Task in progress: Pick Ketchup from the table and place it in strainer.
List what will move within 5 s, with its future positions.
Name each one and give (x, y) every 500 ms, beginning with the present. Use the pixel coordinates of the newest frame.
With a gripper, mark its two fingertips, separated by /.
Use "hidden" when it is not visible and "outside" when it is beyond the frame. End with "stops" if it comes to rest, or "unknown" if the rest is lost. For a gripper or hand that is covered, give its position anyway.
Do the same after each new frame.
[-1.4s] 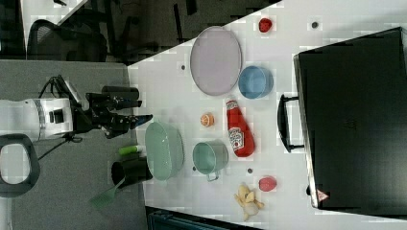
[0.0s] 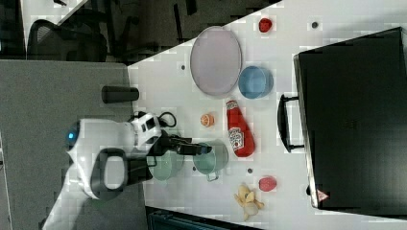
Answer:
red ketchup bottle: (240, 130) (240, 130) (240, 130) (240, 130) (232, 131) (222, 131) (172, 122) (148, 135) (142, 151) (155, 155) (160, 155)
black two-finger gripper: (211, 149)/(205, 145) (225, 137)/(218, 135) (235, 133)/(229, 131) (244, 133)/(238, 131) (238, 134)/(233, 132) (229, 135)/(224, 132) (178, 129)/(172, 127) (154, 142)/(149, 140) (148, 157)/(144, 155) (158, 161)/(154, 158) (141, 162)/(136, 153)

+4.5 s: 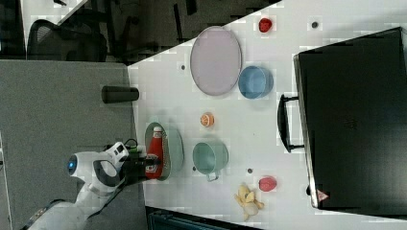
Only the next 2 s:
red ketchup bottle: (155, 155) (159, 155) (164, 155) stops
black two-finger gripper: (158, 161)/(155, 158) (141, 162)/(136, 153) (127, 162)/(120, 147) (142, 153)/(129, 131) (152, 146)/(135, 119)

